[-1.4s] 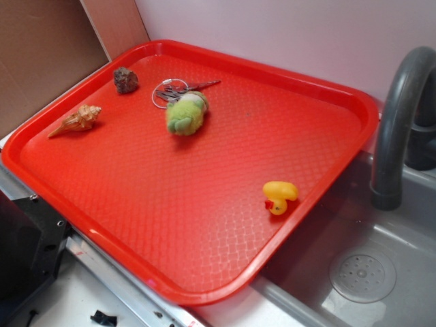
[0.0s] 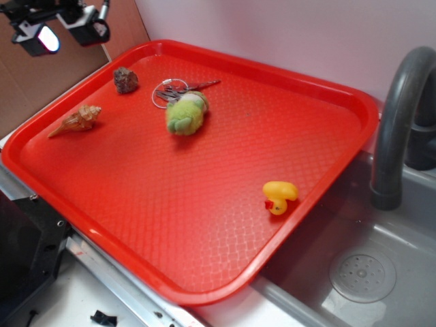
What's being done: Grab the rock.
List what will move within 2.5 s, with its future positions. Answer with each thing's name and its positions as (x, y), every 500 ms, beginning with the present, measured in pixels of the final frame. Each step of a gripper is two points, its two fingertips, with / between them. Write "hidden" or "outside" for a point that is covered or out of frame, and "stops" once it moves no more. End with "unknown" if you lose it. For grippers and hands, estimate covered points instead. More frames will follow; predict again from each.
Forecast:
dark brown rock: (125, 80) (125, 80) (122, 74) (113, 59) (105, 44) (98, 32)
robot's right gripper: (58, 48)/(99, 38) (93, 61)/(133, 56) (111, 75)/(150, 74) (115, 80)/(147, 81) (113, 77)/(144, 77) (89, 32)/(125, 27)

